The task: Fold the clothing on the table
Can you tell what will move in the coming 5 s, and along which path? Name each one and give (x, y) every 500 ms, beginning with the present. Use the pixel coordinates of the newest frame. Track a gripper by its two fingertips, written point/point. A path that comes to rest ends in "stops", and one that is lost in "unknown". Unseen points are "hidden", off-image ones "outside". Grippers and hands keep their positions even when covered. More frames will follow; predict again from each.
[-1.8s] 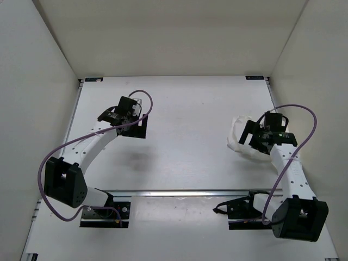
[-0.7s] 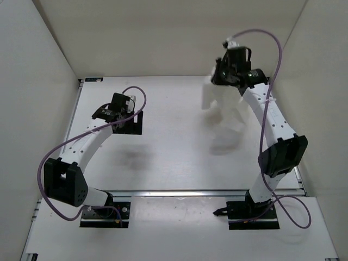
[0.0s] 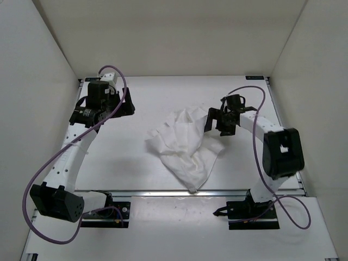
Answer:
white pleated skirt: (187, 145) (187, 145) (187, 145) (187, 145) (181, 146) (178, 142) (177, 114) (176, 100) (175, 120) (174, 140) (173, 151)
robot's left gripper: (115, 110)/(134, 107) (159, 142)/(174, 146) (169, 160)/(183, 163) (174, 177)/(188, 179) (174, 183)/(189, 184) (178, 181)/(178, 181) (149, 87)/(149, 87) (150, 88)/(151, 88) (141, 108)/(142, 108) (147, 132)/(151, 130) (144, 112)/(157, 107)
robot's right gripper: (204, 130)/(219, 134) (213, 137)/(228, 140) (212, 149)/(226, 152) (219, 146)/(219, 146) (209, 148)/(209, 148) (210, 148)/(210, 148) (210, 89)/(210, 89) (211, 82)/(211, 82) (205, 103)/(205, 103) (200, 122)/(201, 122) (197, 103)/(208, 103)

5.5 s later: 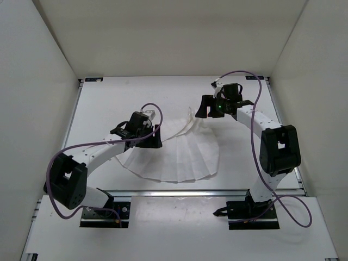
white pleated skirt: (173, 151) (172, 149) (171, 146) (165, 133) (162, 127) (162, 127) (166, 135) (167, 148) (166, 153) stops
robot's left gripper: (149, 144)/(162, 145) (148, 146)/(158, 145) (157, 137)/(157, 137) (155, 94)/(159, 91) (141, 108)/(154, 102) (151, 123)/(151, 123) (154, 137)/(154, 137) (153, 162)/(153, 162) (127, 123)/(139, 119) (129, 129)/(139, 125) (128, 127)/(138, 122)
robot's right gripper: (196, 115)/(206, 115) (194, 116)/(205, 116) (196, 116)/(206, 116) (205, 103)/(214, 104) (197, 105)/(206, 104) (188, 130)/(188, 130) (195, 141)/(195, 141) (202, 155)/(202, 155) (192, 114)/(202, 111) (180, 118)/(188, 115) (179, 115)/(182, 114)

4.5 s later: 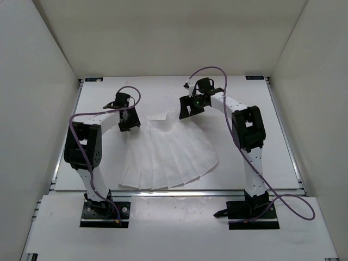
white pleated skirt: (166, 153) (166, 153) (170, 149) (170, 147) (181, 133) (184, 82) (181, 86) (182, 135) (180, 158) (177, 169) (176, 170)
robot's left gripper: (129, 129)/(139, 125) (128, 127)/(138, 122) (130, 125)/(140, 119) (141, 114)/(149, 110) (147, 112)/(147, 112) (148, 59)/(149, 59) (144, 119)/(145, 119) (140, 140)/(141, 140) (143, 137)/(144, 137) (147, 146)/(148, 146) (134, 139)/(150, 139)
robot's right gripper: (180, 117)/(189, 115) (179, 115)/(183, 113) (190, 115)/(190, 115) (191, 117)/(191, 117) (197, 116)/(197, 116) (213, 54)/(213, 54) (212, 120)/(212, 120) (205, 142)/(205, 142) (209, 140)/(209, 140) (211, 167)/(211, 167) (213, 157)/(216, 158)

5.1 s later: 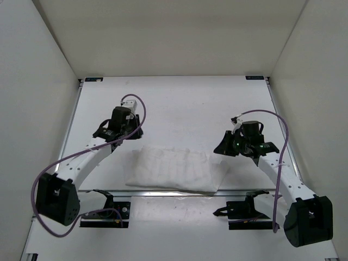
white pleated skirt: (176, 170) (176, 170) (177, 153) (181, 131) (179, 127) (179, 127) (178, 126) (183, 125) (183, 122) (176, 123) (173, 126)
robot's left gripper: (138, 132)/(143, 132) (150, 162)/(150, 162) (150, 159)/(150, 159) (154, 131)/(155, 131) (144, 118)/(155, 116) (139, 124)/(140, 124) (142, 129)/(143, 128) (150, 132)/(151, 132) (166, 134)/(166, 134) stops
robot's right gripper: (214, 151)/(214, 151) (202, 168)/(202, 168) (200, 160)/(200, 160) (211, 122)/(211, 122) (212, 114)/(223, 117) (203, 136)/(216, 141) (206, 133)/(212, 136) (213, 132)/(213, 132) (201, 106)/(201, 106) (170, 123)/(170, 123) (158, 131)/(158, 131)

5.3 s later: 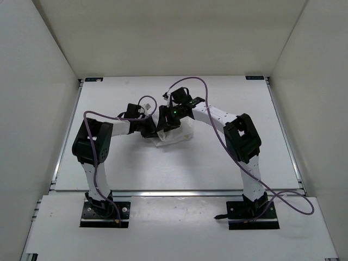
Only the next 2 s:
robot's left gripper: (161, 136)/(161, 135) (146, 127)/(150, 125) (161, 123)/(161, 123) (156, 140)/(156, 140) (138, 111)/(155, 109)
robot's right gripper: (157, 130)/(163, 130) (176, 105)/(176, 105) (178, 131)/(178, 131) (179, 128)/(179, 128) (190, 102)/(202, 102)

